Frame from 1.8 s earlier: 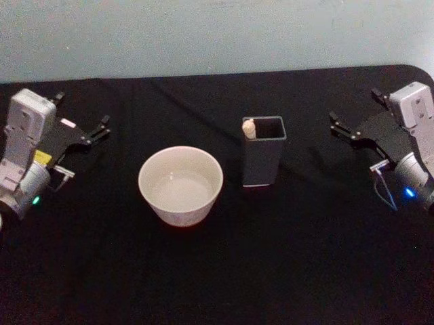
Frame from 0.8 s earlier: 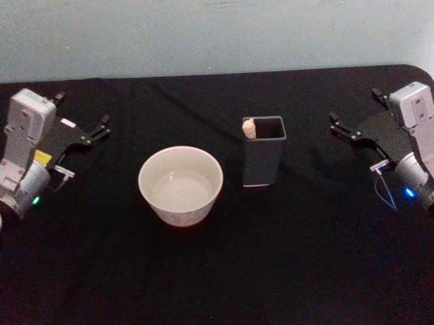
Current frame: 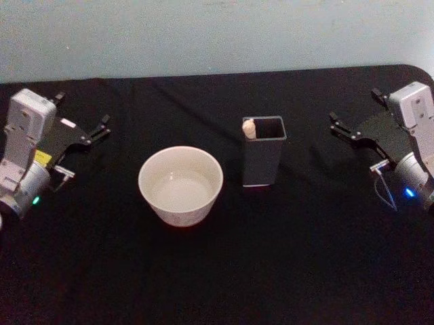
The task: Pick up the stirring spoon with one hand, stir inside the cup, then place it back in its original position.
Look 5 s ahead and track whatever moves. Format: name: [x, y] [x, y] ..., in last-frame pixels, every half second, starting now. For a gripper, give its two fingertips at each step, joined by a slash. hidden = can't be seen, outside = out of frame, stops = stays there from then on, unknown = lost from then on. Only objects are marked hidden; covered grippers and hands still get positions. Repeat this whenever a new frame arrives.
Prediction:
robot's right gripper: [334, 114]/[374, 92] [333, 114]/[372, 91] [317, 115]/[352, 90] [283, 145]/[313, 114] [252, 154]/[281, 119] [235, 149]/[263, 113] [228, 148]/[256, 113] [228, 146]/[256, 111] [232, 140]/[250, 116] [239, 133]/[246, 124] [239, 132]/[246, 125]

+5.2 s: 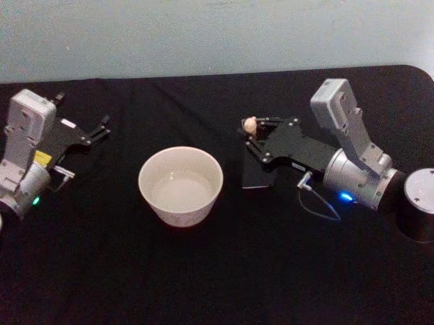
stirring spoon with ice-cream-shaped handle: [250, 144] [258, 126] [271, 97] [241, 108] [211, 118] [191, 140] [187, 154] [189, 156] [197, 159] [201, 166] [191, 176]
robot's right gripper: [241, 129]/[247, 122] [253, 104]/[259, 96] [268, 68]/[276, 61] [266, 46]/[274, 40] [212, 75]/[220, 68] [187, 112]/[194, 104] [180, 134]/[187, 126] [181, 136]/[187, 129] [191, 137]/[198, 130] [198, 145]/[204, 137] [185, 155]/[191, 147]

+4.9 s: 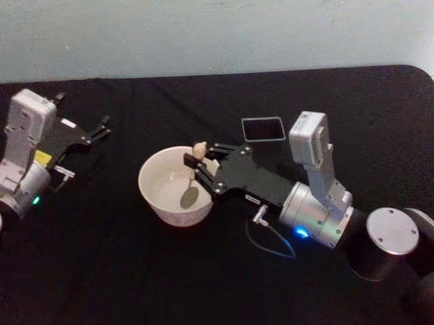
stirring spoon with ice-cream-shaped handle: [194, 175] [178, 177] [175, 164] [189, 157] [189, 161] [184, 168] [179, 167] [181, 156] [189, 151] [199, 156] [195, 173]
robot's right gripper: [189, 153]/[196, 145] [171, 156]/[178, 148] [167, 141]/[174, 133] [182, 131]/[189, 124] [192, 137]/[199, 130] [185, 148]/[192, 140] [171, 147]/[178, 140] [170, 132]/[177, 125] [184, 126]/[191, 119] [193, 133]/[200, 126] [189, 150]/[196, 143]

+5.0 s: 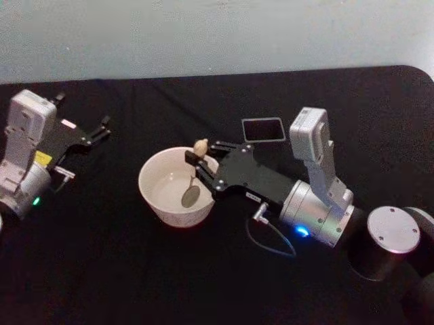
stirring spoon with ice-cream-shaped handle: [195, 173] [182, 175] [186, 161] [191, 148] [204, 121] [242, 80] [272, 85] [271, 100] [263, 120] [259, 135] [260, 139]
robot's right gripper: [189, 150]/[196, 143] [176, 150]/[182, 143] [177, 134]/[184, 127] [186, 128]/[193, 121] [197, 97]/[205, 90] [244, 48]/[252, 41] [276, 58]/[285, 51] [271, 74]/[280, 67] [261, 96]/[269, 91] [255, 114]/[263, 109] [255, 116]/[262, 111]

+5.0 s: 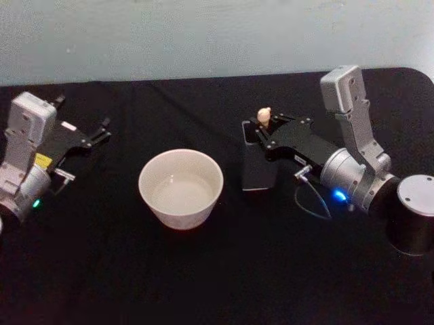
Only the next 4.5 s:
robot's right gripper: [255, 116]/[262, 111] [247, 119]/[268, 105] [240, 124]/[276, 101] [260, 64]/[301, 45] [298, 95]/[339, 82] [293, 128]/[331, 114] stops

